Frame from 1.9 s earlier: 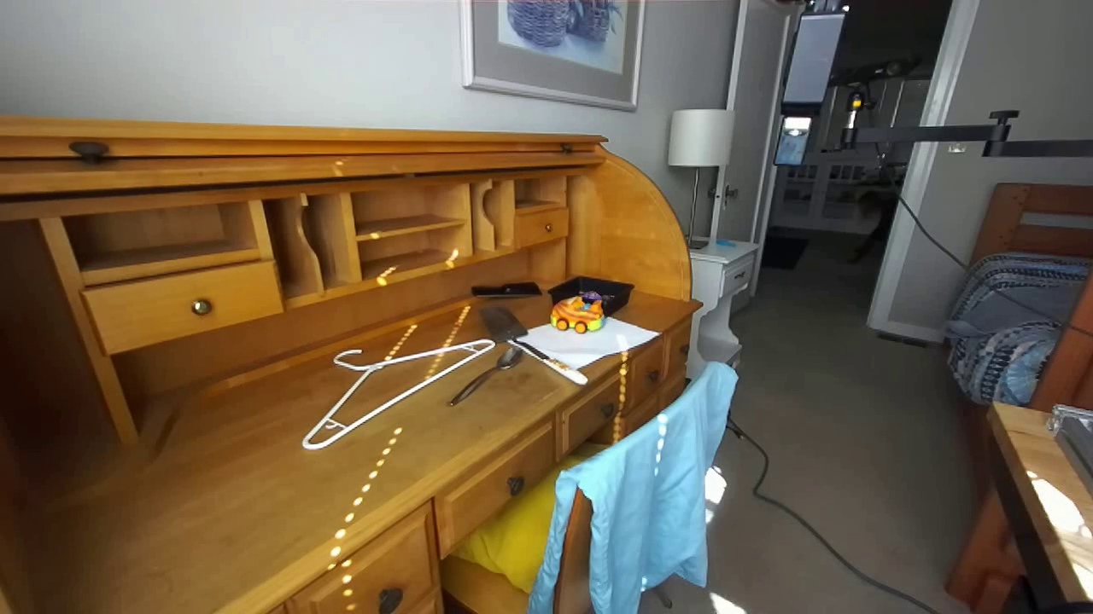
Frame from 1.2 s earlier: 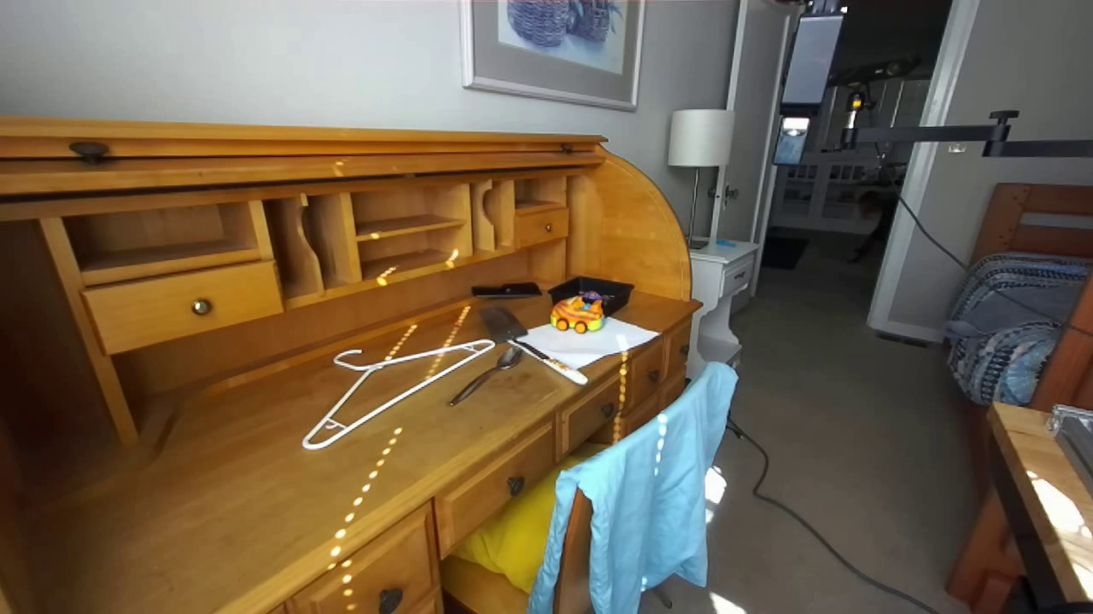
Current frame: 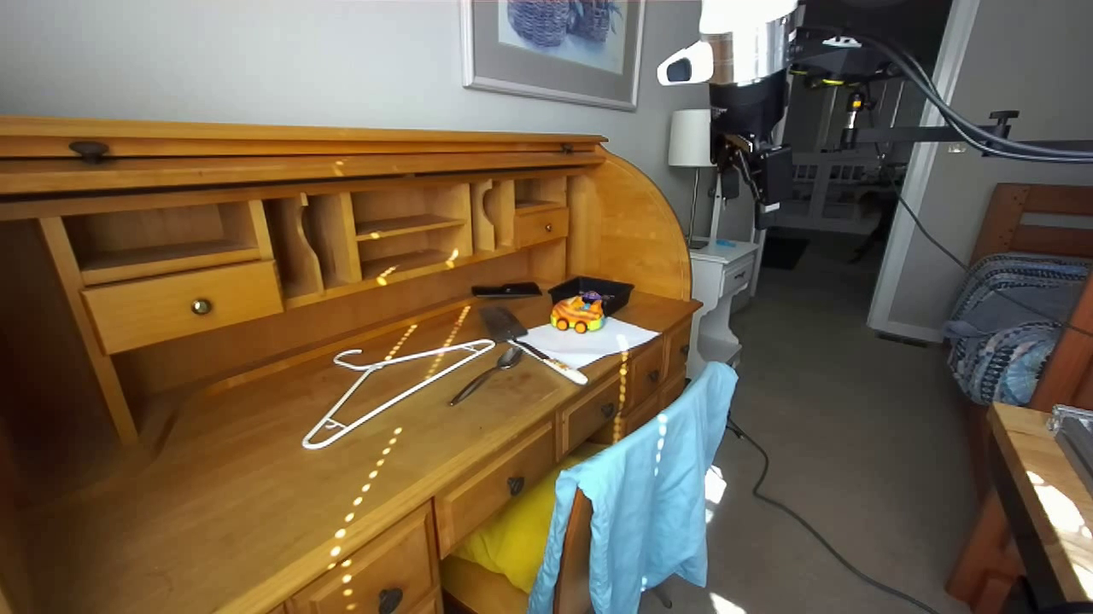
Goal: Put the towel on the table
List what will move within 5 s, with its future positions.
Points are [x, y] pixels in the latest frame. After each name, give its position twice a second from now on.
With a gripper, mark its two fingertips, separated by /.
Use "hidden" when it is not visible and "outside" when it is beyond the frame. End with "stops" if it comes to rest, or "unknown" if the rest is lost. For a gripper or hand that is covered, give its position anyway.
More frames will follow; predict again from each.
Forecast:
gripper: [729, 196]/[760, 224] [727, 231]/[763, 262] [708, 283]/[758, 307] [702, 310]/[756, 327] [691, 319]/[745, 336] [674, 370]/[725, 393] [681, 388]/[731, 409] [686, 394]/[712, 406] [686, 394]/[697, 399] [691, 377]/[692, 377] [693, 352]/[694, 352]

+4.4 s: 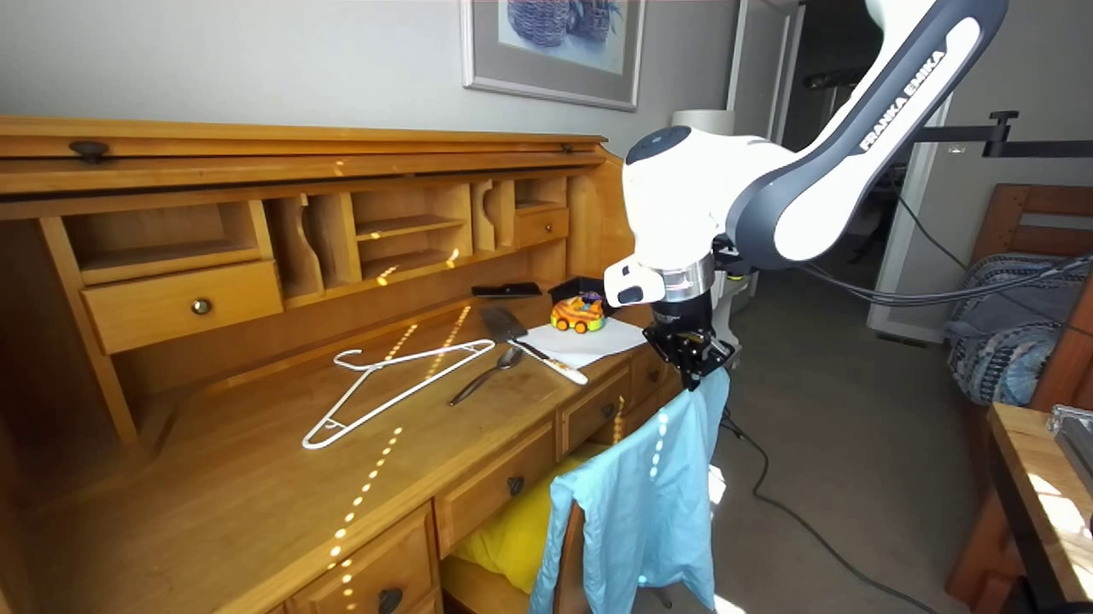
light blue towel: [642, 491] [644, 480] [653, 440] [663, 397] [668, 365] [661, 333] [643, 298] [620, 264] [598, 230] [521, 259] [517, 288]
gripper: [690, 383]/[692, 385] [694, 357]/[694, 357] [693, 327]/[693, 327] [694, 253]/[694, 254] [716, 213]/[716, 213] [702, 191]/[702, 191] [652, 71]/[652, 71] [612, 21]/[612, 21] [590, 38]/[590, 38] [531, 81]/[531, 81] [530, 136]/[529, 136]

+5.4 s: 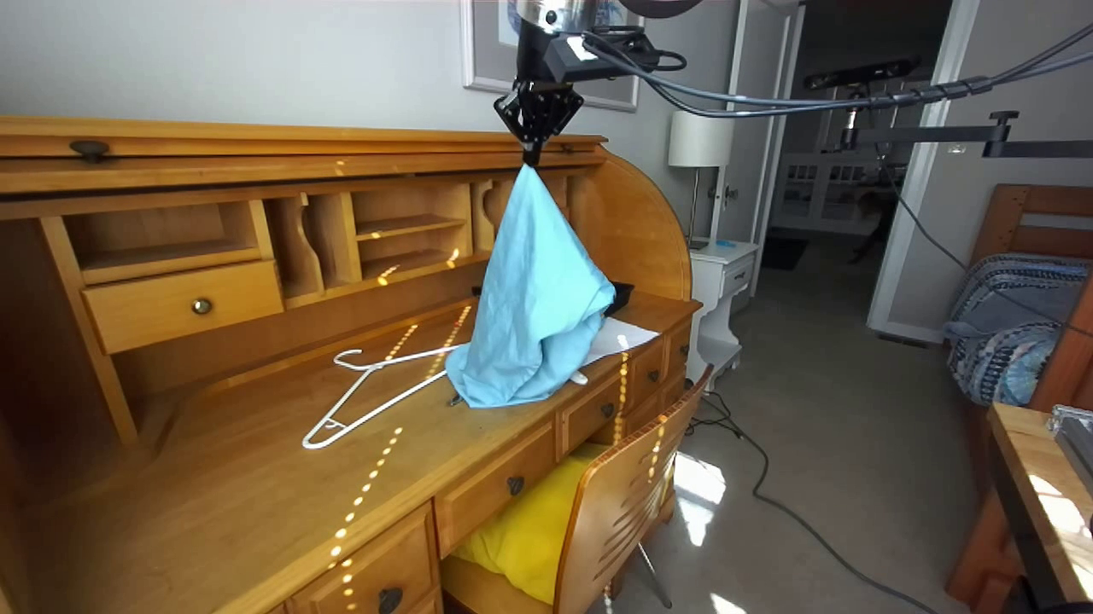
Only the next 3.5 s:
light blue towel: [529, 312] [540, 324] [547, 332] [546, 338] [545, 345] stops
gripper: [530, 161]/[529, 161] [529, 182]/[529, 182] [540, 212]/[540, 212] [535, 213]/[535, 213] [529, 268]/[529, 268] [541, 283]/[531, 291] [562, 230]/[531, 252] [617, 179]/[575, 207]

